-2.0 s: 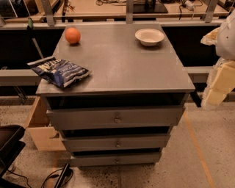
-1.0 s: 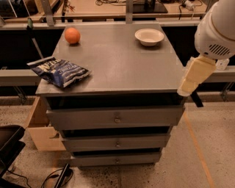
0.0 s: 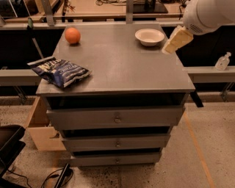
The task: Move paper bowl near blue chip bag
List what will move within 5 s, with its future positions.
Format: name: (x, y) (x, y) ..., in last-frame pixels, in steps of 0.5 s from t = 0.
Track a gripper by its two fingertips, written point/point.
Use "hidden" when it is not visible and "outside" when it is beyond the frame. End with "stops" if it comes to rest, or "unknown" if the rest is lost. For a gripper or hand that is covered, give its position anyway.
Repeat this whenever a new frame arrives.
robot gripper: (165, 52)/(186, 3) (161, 48)/(183, 1) (157, 43)/(181, 0) (161, 42)/(182, 0) (164, 40)/(183, 0) (166, 39)/(183, 0) (162, 39)/(179, 0) (158, 42)/(176, 0) (156, 45)/(173, 1) (155, 46)/(169, 2) (153, 47)/(166, 5)

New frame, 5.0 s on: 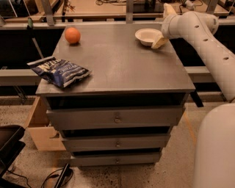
white paper bowl: (150, 37) (149, 37) (150, 35) (151, 32) (152, 28) (154, 24) (155, 19) (157, 14) (148, 12) (137, 16) (132, 27)
robot gripper: (153, 47)/(166, 5) (151, 47)/(162, 10) (150, 43)/(158, 18) (151, 37)/(155, 26) (152, 33)/(155, 26) (153, 30)/(157, 23) (155, 27)/(159, 19) (159, 21)/(162, 14) (156, 21)/(157, 13) (149, 24)/(150, 16) (144, 35)/(144, 27)

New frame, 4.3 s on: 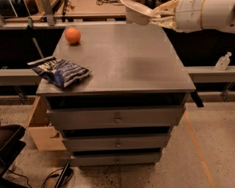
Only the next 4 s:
white paper bowl: (139, 12) (134, 23) (128, 35) (123, 46) (116, 57) (110, 67) (106, 72) (104, 73) (102, 75)
robot gripper: (151, 20)/(152, 13) (146, 31)/(146, 24) (141, 42)/(141, 35) (136, 53)/(135, 46) (130, 64)/(129, 57) (124, 74)/(122, 69) (120, 79)/(118, 74) (117, 80)/(115, 76) (116, 81)/(114, 77)

